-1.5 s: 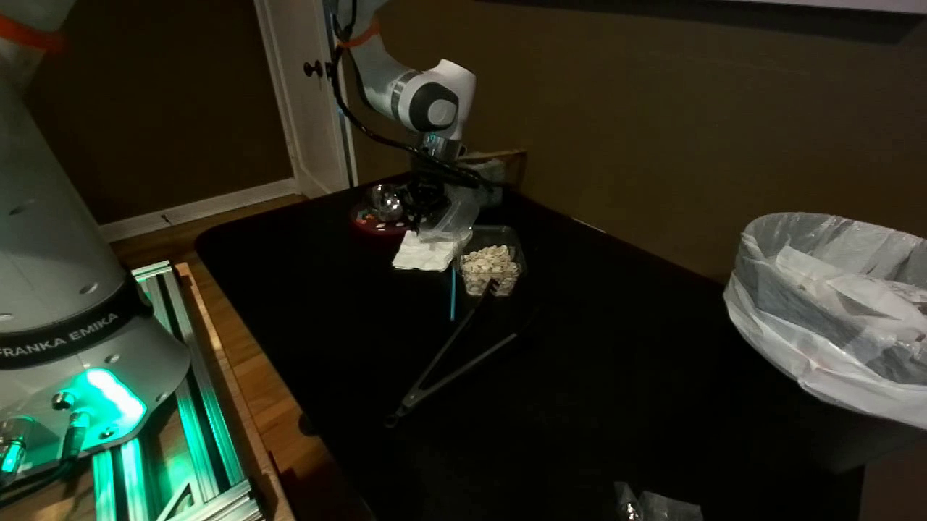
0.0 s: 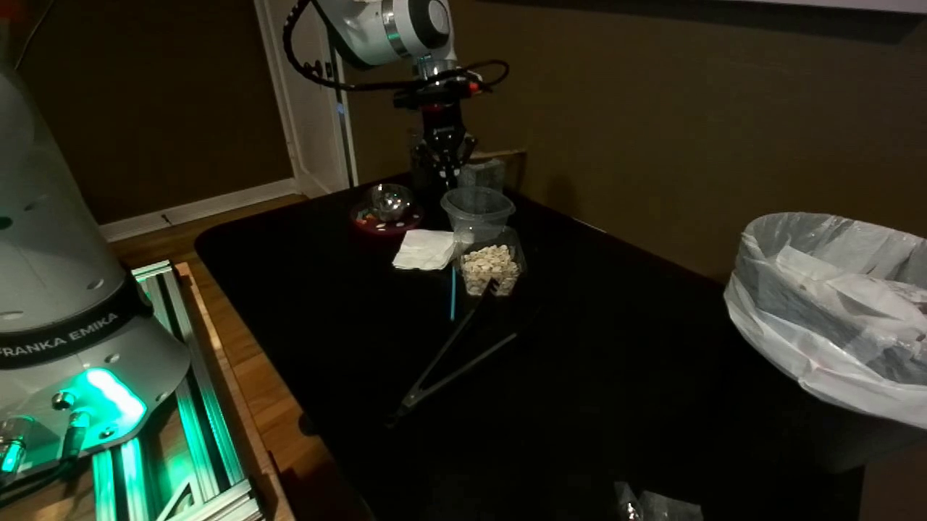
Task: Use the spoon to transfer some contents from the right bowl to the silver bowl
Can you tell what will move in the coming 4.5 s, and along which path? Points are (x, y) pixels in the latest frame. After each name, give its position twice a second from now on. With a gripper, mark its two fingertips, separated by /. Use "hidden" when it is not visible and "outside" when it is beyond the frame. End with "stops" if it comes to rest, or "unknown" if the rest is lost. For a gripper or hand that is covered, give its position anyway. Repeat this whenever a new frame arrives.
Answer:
clear container of oats: (490, 262) (490, 262) (488, 261) (475, 254) (464, 247) stops
gripper: (456, 187)/(454, 188) (497, 200)/(495, 200) (531, 272)/(529, 272) (515, 267)/(513, 266) (504, 237)/(502, 236) (460, 224)/(458, 223) (457, 236)/(455, 235) (466, 242)/(445, 223) (489, 247)/(454, 221) (489, 250)/(455, 223)

